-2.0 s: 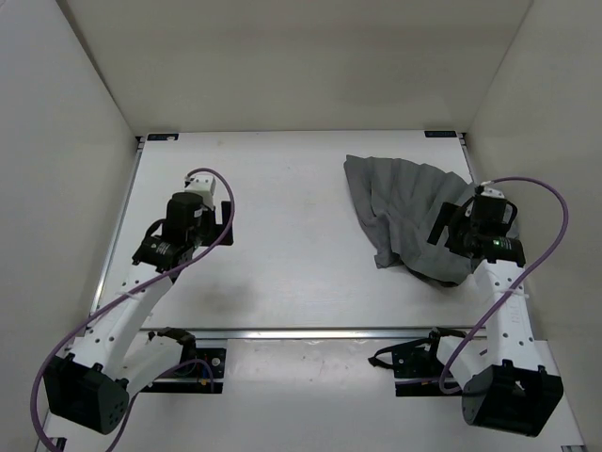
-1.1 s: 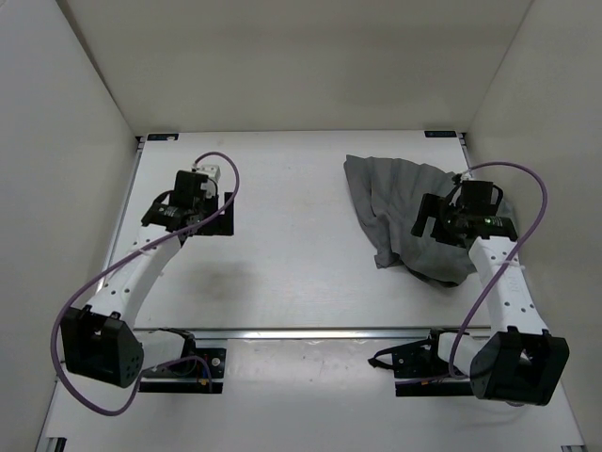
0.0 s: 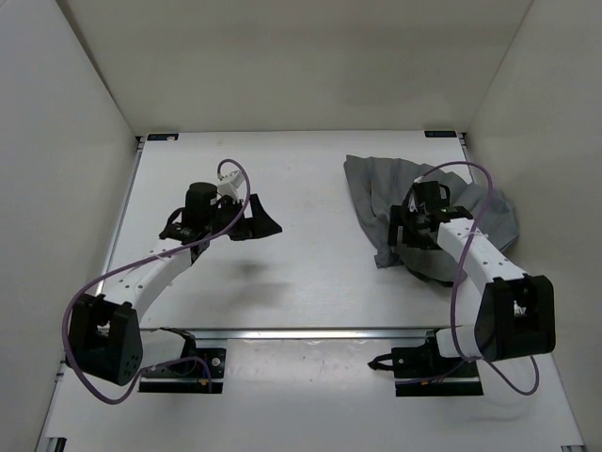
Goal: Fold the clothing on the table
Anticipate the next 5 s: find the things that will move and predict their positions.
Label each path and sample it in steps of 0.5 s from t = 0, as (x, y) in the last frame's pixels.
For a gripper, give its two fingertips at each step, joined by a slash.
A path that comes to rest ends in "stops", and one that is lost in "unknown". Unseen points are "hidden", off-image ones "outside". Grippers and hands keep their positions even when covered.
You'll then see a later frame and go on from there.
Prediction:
gray pleated skirt: (426, 215) (426, 215) (385, 182) (321, 184) (321, 237) (322, 241) (322, 241) (321, 244) (305, 244) stops
robot's left gripper: (261, 230)/(281, 229) (258, 242)/(277, 239) (264, 238)/(280, 234) (260, 212)/(274, 211) (278, 276)/(295, 271) (289, 283)/(311, 275) (317, 268)/(338, 269) (312, 276)/(312, 276) (266, 277)/(284, 274) (263, 296)/(284, 292) (264, 308)/(284, 300)
robot's right gripper: (392, 244)/(422, 246) (401, 240)/(403, 240) (356, 120)/(358, 120) (398, 199)/(400, 199) (382, 256)/(387, 257) (394, 242)/(423, 247) (389, 255)/(401, 255) (400, 254)/(402, 254) (382, 242)/(406, 245) (340, 255)/(360, 251) (385, 244)/(407, 248)

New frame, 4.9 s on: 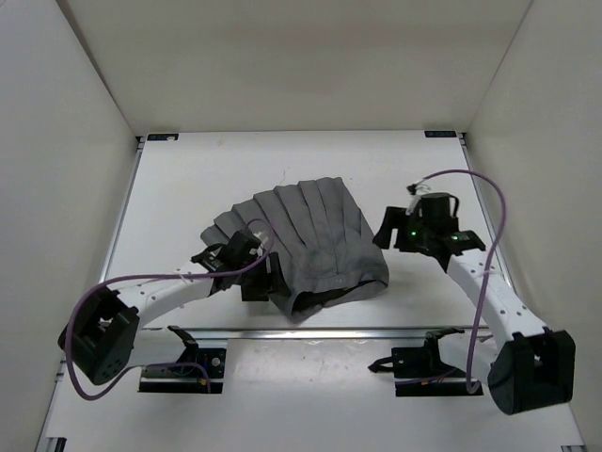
gray pleated skirt: (303, 244) (303, 244) (301, 243) (329, 224) (334, 230) (329, 233) (320, 224) (332, 151) (317, 172) (319, 224) (331, 166)
robot's left gripper: (268, 298)/(289, 293) (271, 304)/(286, 291) (281, 293)/(281, 293) (259, 244)/(259, 244) (292, 275)/(313, 266) (299, 285)/(299, 285) (273, 267)/(274, 267) (290, 136)/(290, 136) (275, 223)/(275, 223) (261, 255)/(262, 254) (278, 142)/(278, 142)
robot's right gripper: (374, 240)/(397, 242) (371, 270)/(391, 273) (375, 268)/(377, 268) (391, 225)/(393, 225) (383, 268)/(385, 269) (378, 274)/(380, 275) (383, 272)/(385, 273) (402, 124)/(404, 125) (389, 228)/(391, 228) (375, 257)/(377, 257) (393, 126)/(395, 126)

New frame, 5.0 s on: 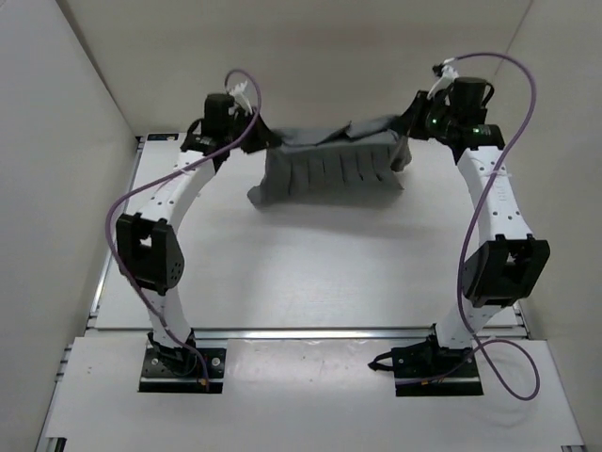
gray pleated skirt: (331, 164) (319, 228) (314, 242) (320, 171) (323, 168) (321, 256) (320, 255) (320, 255) (320, 255) (319, 253) (328, 241)
robot's left gripper: (278, 142)/(278, 142) (269, 241)/(269, 241) (265, 220)/(265, 220) (271, 119)/(271, 119) (265, 261)/(266, 261) (263, 240)/(267, 239) (246, 212)/(271, 206) (234, 253)/(262, 254) (229, 259)/(257, 261) (234, 262)/(256, 264) (260, 259)/(262, 259)
robot's right gripper: (394, 125)/(396, 126) (381, 242)/(383, 242) (373, 229)/(374, 229) (394, 109)/(396, 109) (382, 253)/(384, 253) (374, 248)/(376, 249) (372, 208)/(396, 219) (381, 263)/(409, 275) (378, 269)/(406, 281) (390, 270)/(396, 272) (394, 248)/(396, 248)

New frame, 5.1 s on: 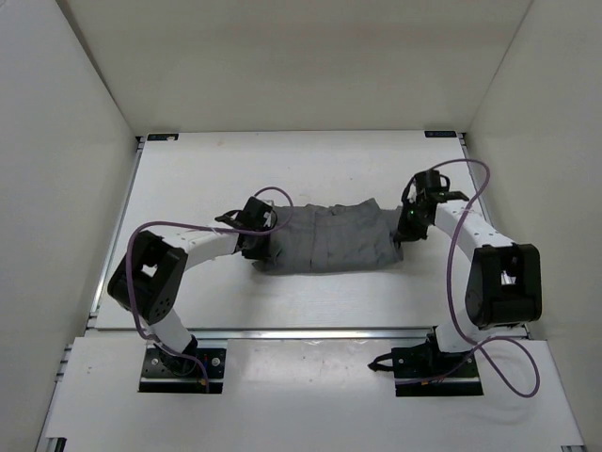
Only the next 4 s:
gray pleated skirt: (331, 238) (338, 219) (330, 215) (325, 216) (317, 223) stops
robot's left gripper: (265, 258)/(267, 258) (298, 246)/(300, 246) (311, 244)/(313, 244) (306, 245)/(309, 244) (278, 248)/(292, 238) (281, 212)/(285, 211) (287, 242)/(287, 242) (260, 217)/(285, 215) (212, 226)/(241, 223)
robot's right gripper: (395, 239)/(397, 239) (350, 193)/(352, 193) (295, 193)/(296, 193) (299, 223)/(301, 223) (284, 225)/(307, 224) (346, 200)/(348, 200) (348, 228)/(349, 228) (358, 191)/(383, 193) (400, 218)/(432, 222)

